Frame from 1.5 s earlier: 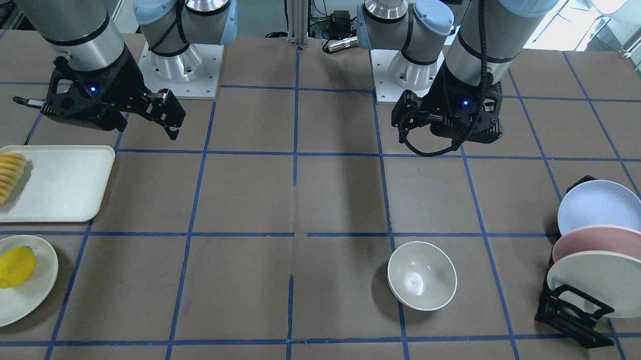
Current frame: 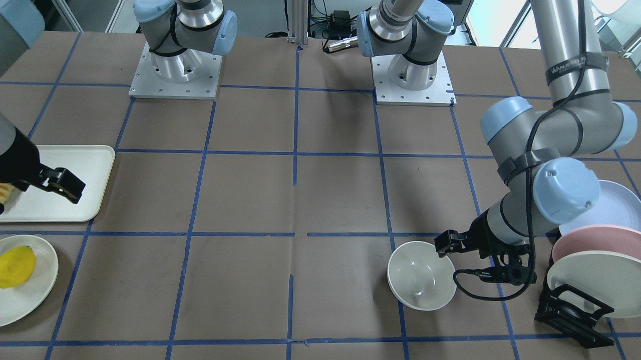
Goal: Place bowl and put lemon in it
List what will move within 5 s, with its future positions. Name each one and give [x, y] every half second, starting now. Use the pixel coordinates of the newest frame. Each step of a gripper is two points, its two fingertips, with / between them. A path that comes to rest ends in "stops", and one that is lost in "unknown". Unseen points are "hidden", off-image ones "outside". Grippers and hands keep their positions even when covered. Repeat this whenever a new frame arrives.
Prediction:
white bowl: [422, 275] [422, 275] [421, 274] [419, 273] [391, 262] [351, 246] [329, 239] [306, 232] [295, 229] stops
yellow lemon: [15, 267] [15, 267] [15, 267] [15, 267] [15, 267] [15, 267] [27, 249] [39, 230] [78, 219] [145, 215] [209, 214]
robot's left gripper: [478, 254]/[440, 253] [462, 273]/[431, 272] [445, 275]/[437, 275] [440, 274]/[440, 274] [437, 269]/[437, 269] [379, 253]/[379, 253] [321, 234]/[321, 234] [318, 233]/[318, 233] [338, 234]/[321, 232] [374, 219]/[337, 218] [421, 181]/[378, 181]
robot's right gripper: [75, 199]/[27, 187] [38, 229]/outside [19, 254]/outside [19, 265]/outside [22, 273]/outside [22, 270]/outside [17, 252]/outside [39, 230]/[10, 227] [86, 218]/[54, 218] [160, 214]/[129, 213] [227, 210]/[197, 209]

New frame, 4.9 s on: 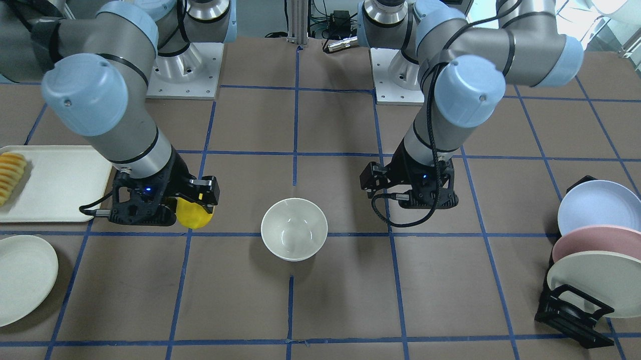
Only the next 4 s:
yellow lemon: [193, 212] [250, 220] [289, 228] [294, 235] stops
robot's left gripper: [411, 195]/[370, 194] [434, 158]/[388, 156] [444, 153]/[397, 152] [445, 153]/[398, 151] stops
robot's right gripper: [210, 209]/[180, 208] [273, 218]/[244, 216] [302, 226]/[275, 223] [308, 232]/[283, 230] [308, 233]/[276, 230] [295, 223]/[254, 220] [216, 197]/[171, 194] [182, 149]/[134, 144] [180, 132]/[132, 127]

